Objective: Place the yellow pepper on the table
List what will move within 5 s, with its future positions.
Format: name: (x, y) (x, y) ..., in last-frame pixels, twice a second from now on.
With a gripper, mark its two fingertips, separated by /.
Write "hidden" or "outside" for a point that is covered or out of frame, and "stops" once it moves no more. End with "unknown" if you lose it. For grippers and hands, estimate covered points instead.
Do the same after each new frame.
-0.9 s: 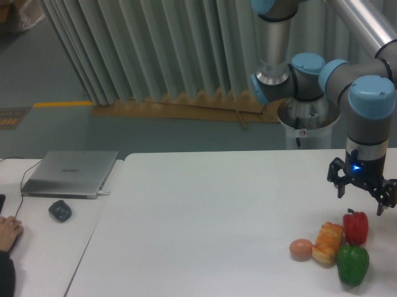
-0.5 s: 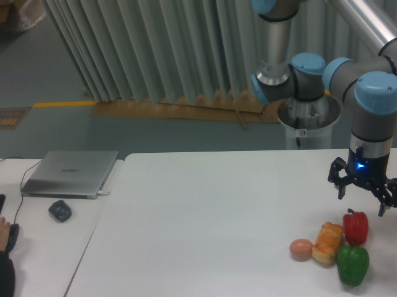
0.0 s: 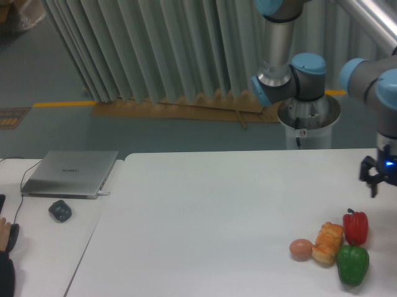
gripper: outside/(381, 194) outside outside outside outside outside outside outside outside outside outside

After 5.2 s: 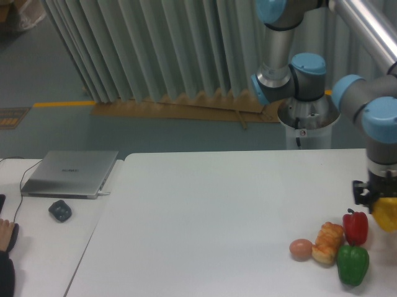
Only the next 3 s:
yellow bell pepper: (388, 214) (337, 212) (299, 210) (287, 208) (289, 207) (288, 222) (288, 222)
gripper: outside/(386, 209) (355, 212)/(332, 208) (310, 208)/(290, 203) (307, 209)/(286, 204) (312, 208)/(280, 202) (312, 209)/(280, 202) (331, 188)/(296, 178)

